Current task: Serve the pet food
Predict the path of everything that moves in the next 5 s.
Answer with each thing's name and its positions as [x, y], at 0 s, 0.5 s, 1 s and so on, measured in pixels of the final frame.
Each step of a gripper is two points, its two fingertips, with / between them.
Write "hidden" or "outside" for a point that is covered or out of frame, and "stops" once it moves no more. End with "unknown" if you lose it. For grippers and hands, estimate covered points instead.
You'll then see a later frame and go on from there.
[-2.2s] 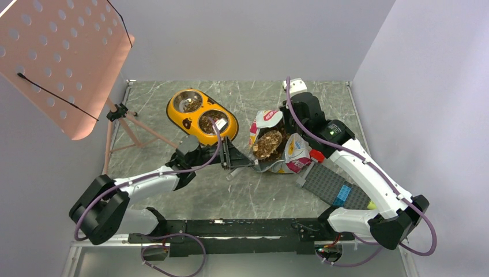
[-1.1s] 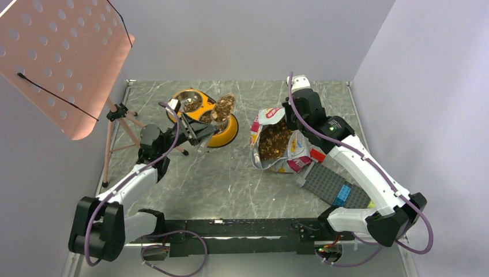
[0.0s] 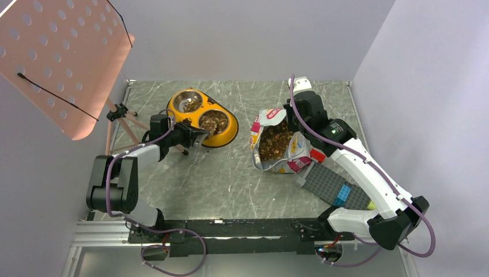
clear plastic scoop: [205, 128] [199, 123] [202, 119] [203, 117] [204, 115] [215, 136] [183, 176] [169, 192] [165, 194] stops
printed pet food bag: [279, 143] [279, 143] [279, 143] [279, 143] [279, 143] [279, 143] [279, 143] [279, 143] [279, 143] [279, 143] [265, 148]
robot's left gripper: [208, 136]/[208, 132] [207, 128]/[208, 124] [211, 125]/[212, 121] [211, 123]/[212, 119] [212, 118]/[213, 114] [219, 146]/[222, 143] [193, 176]/[197, 174] [181, 188]/[194, 183] [202, 161]/[219, 157] [248, 153]/[265, 155] [237, 150]/[237, 150]
robot's right gripper: [290, 117]/[290, 117] [290, 117]/[290, 117] [291, 117]/[291, 117] [291, 117]/[291, 117] [291, 117]/[291, 117] [291, 117]/[291, 117] [290, 118]/[290, 118] [290, 118]/[290, 118] [289, 118]/[289, 118] [289, 118]/[289, 118] [276, 126]/[276, 126]

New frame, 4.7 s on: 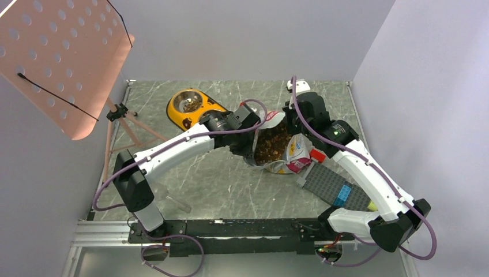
printed pet food bag: [277, 145] [253, 151] [246, 154] stops
robot's left gripper: [248, 155]/[250, 155] [221, 152]/[221, 152] [216, 151]/[216, 151] [224, 145]/[224, 145] [222, 146]/[222, 146] [223, 145]/[223, 145] [214, 131]/[222, 121] [213, 125]/[227, 108] [219, 125]/[229, 110] [228, 121]/[228, 121] [209, 119]/[209, 119]
robot's right gripper: [286, 121]/[286, 121] [246, 143]/[259, 132] [240, 176]/[255, 155] [249, 172]/[270, 157] [258, 179]/[277, 166] [257, 174]/[267, 168] [260, 170]/[260, 170] [260, 170]/[260, 170] [260, 170]/[260, 169] [260, 169]/[260, 169] [268, 171]/[268, 171]

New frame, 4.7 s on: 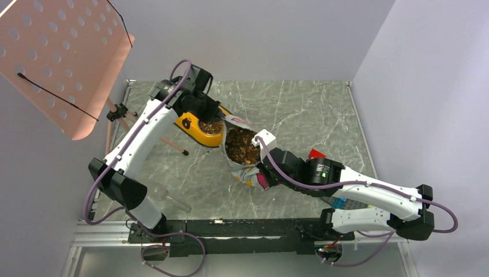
printed pet food bag: [247, 152] [245, 154] [245, 155] [245, 156] [242, 158] [236, 163] stops
robot's left gripper: [222, 117]/[222, 117] [204, 121]/[204, 121] [197, 136]/[206, 118] [215, 148]/[225, 129] [221, 134]/[221, 134] [210, 141]/[210, 141] [210, 142]/[210, 142] [210, 143]/[210, 143] [212, 142]/[212, 142] [223, 144]/[223, 144] [222, 143]/[222, 143]
robot's right gripper: [261, 169]/[261, 169] [270, 170]/[270, 170] [271, 171]/[271, 171] [269, 171]/[270, 171] [273, 170]/[273, 170] [266, 168]/[269, 166] [218, 159]/[234, 139] [225, 152]/[227, 148] [235, 154]/[235, 154] [240, 156]/[243, 152] [250, 157]/[250, 156]

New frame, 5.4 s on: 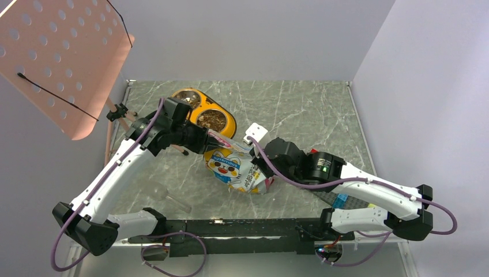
robot's left gripper: [222, 144]/[222, 144] [220, 144]/[220, 144] [219, 144]/[219, 144] [220, 143]/[220, 143] [218, 144]/[218, 144] [217, 144]/[217, 144] [209, 143]/[209, 143] [209, 143]/[209, 143] [210, 144]/[210, 144] [208, 145]/[208, 145] [203, 145]/[203, 145]
robot's right gripper: [257, 159]/[257, 159] [252, 159]/[260, 149] [234, 151]/[236, 148] [245, 151]/[247, 149] [249, 154]/[249, 154] [260, 158]/[260, 158] [238, 160]/[248, 142] [224, 152]/[230, 142] [236, 156]/[236, 156] [256, 162]/[256, 162] [265, 163]/[266, 161]

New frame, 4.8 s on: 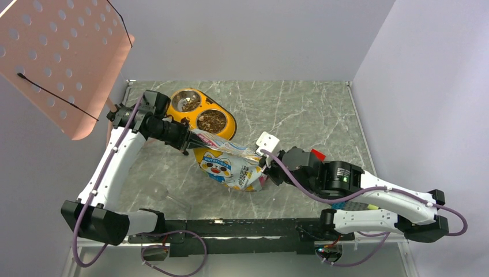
robot's left gripper: [207, 144]/[207, 144] [192, 144]/[195, 131] [200, 148]/[202, 139] [200, 140]/[200, 140] [198, 136]/[198, 136] [199, 136]/[199, 136] [199, 136]/[199, 136] [199, 136]/[199, 136] [197, 137]/[198, 132] [219, 149]/[225, 137] [222, 144]/[222, 144]
robot's right gripper: [262, 164]/[262, 164] [264, 158]/[273, 144] [224, 159]/[237, 137] [211, 146]/[212, 143] [223, 149]/[224, 147] [240, 153]/[241, 152] [251, 154]/[252, 154] [261, 156]/[261, 154] [262, 163]/[268, 154] [246, 165]/[253, 151] [239, 150]/[239, 150]

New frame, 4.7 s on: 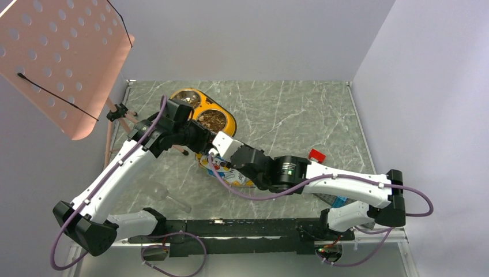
printed pet food bag: [230, 160] [231, 161] [231, 161] [231, 162] [231, 163] [230, 162] [226, 160] [223, 158] stops
robot's left gripper: [221, 147]/[224, 141] [221, 144]/[221, 144] [217, 146]/[217, 146] [219, 151]/[225, 139] [235, 156]/[239, 145] [226, 161]/[231, 147] [221, 158]/[225, 147] [209, 146]/[209, 146] [201, 148]/[201, 148] stops
robot's right gripper: [240, 149]/[241, 147] [238, 153]/[238, 153] [252, 162]/[260, 151] [246, 167]/[251, 159] [247, 164]/[253, 155] [248, 171]/[261, 153] [242, 174]/[255, 154] [237, 158]/[237, 158] [228, 172]/[233, 165] [219, 174]/[230, 160] [213, 159]/[213, 159]

